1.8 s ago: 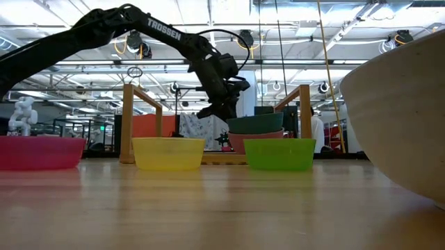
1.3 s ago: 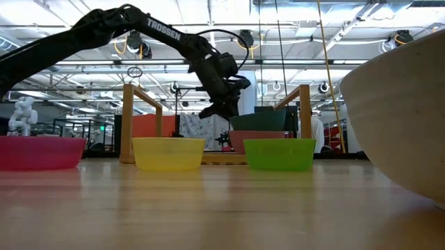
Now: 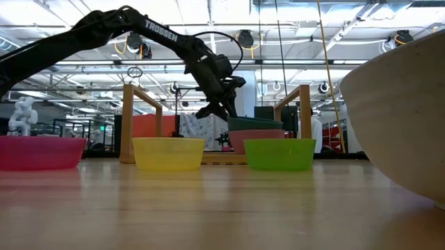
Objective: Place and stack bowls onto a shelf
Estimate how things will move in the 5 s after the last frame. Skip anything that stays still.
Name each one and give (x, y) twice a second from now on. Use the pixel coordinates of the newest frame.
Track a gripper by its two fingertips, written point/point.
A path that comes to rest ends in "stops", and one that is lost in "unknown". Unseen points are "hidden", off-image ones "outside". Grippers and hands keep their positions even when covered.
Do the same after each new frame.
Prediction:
robot's left gripper: (234, 123)/(238, 120) (236, 116)/(239, 113) (230, 120)/(234, 118) (238, 99)/(241, 96) (238, 97)/(241, 93) (237, 98)/(237, 98) (233, 110)/(233, 110) (233, 119)/(233, 119) (223, 54)/(223, 54) (178, 15)/(178, 15) (156, 18)/(156, 18)

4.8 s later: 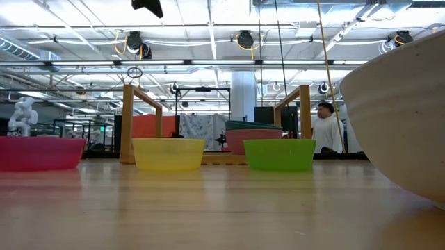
beige bowl: (417, 119) (417, 119) (417, 119) (417, 119) (417, 119) (417, 119) (417, 119) (419, 119) (421, 119) (407, 90) (370, 33)
robot's left gripper: (161, 18)/(161, 17) (148, 9)/(148, 9) outside outside outside stops
robot's right gripper: outside outside outside outside/(388, 20) (376, 42)/(367, 60) (407, 65)/(394, 84) (424, 87)/(409, 103) (427, 107)/(413, 122) (415, 117)/(401, 131) (394, 130)/(393, 131) (341, 61)/(341, 61)

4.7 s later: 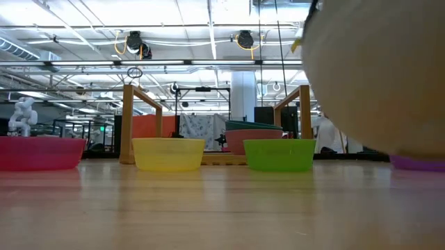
beige bowl: (396, 69) (352, 8) (297, 23) (253, 42) (254, 82) (254, 108) (254, 115) (254, 124) (254, 129) stops
robot's right gripper: (376, 115)/(376, 115) (310, 42)/(310, 42) (262, 37)/(262, 37) (250, 57)/(250, 57) (252, 94)/(252, 94) (253, 117)/(253, 117) (253, 119)/(253, 119) (254, 119)/(254, 120) (253, 115)/(253, 115) (253, 64)/(253, 65) outside/(276, 0)

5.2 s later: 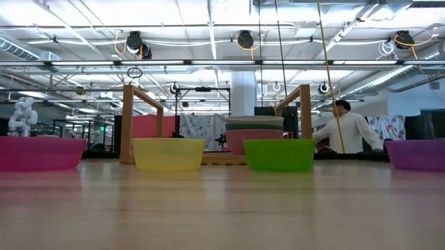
blue-gray bowl: hidden hidden hidden hidden hidden hidden hidden hidden (43, 16) (167, 5) (216, 21)
robot's left gripper: outside outside (55, 33)/(46, 23) outside outside outside outside outside (46, 35)/(46, 34) (163, 22)/(163, 21) (211, 35)/(211, 35)

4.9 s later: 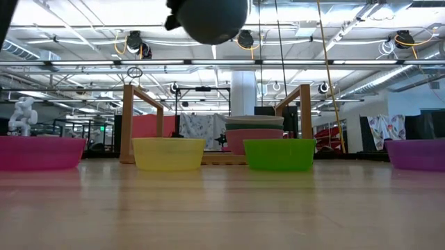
blue-gray bowl: (212, 15) (230, 47) (247, 80) (251, 98) (250, 112) (254, 121) stops
robot's left gripper: (204, 32)/(204, 31) (227, 62)/(227, 62) (238, 84)/(239, 84) (236, 97)/(237, 97) (236, 112)/(236, 112) (238, 111)/(240, 110) (237, 94)/(239, 93) (187, 52)/(187, 50) (135, 34)/(133, 29) (77, 82)/(74, 79) (72, 123)/(67, 121)

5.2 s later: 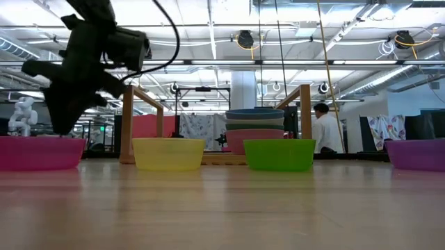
translucent hot pink bowl: (38, 153) (38, 153) (38, 153) (37, 153) (35, 153) (35, 153) (35, 153) (35, 153) (42, 142) (74, 85) (102, 36)
robot's left gripper: (63, 135)/(57, 133) (68, 138)/(64, 136) (71, 140)/(67, 138) (71, 140)/(67, 139) (47, 131)/(43, 127) (38, 130)/(32, 126) (40, 133)/(34, 130) (41, 151)/(38, 149) (37, 153)/(37, 153) (52, 84)/(52, 84) (120, 28)/(120, 28)

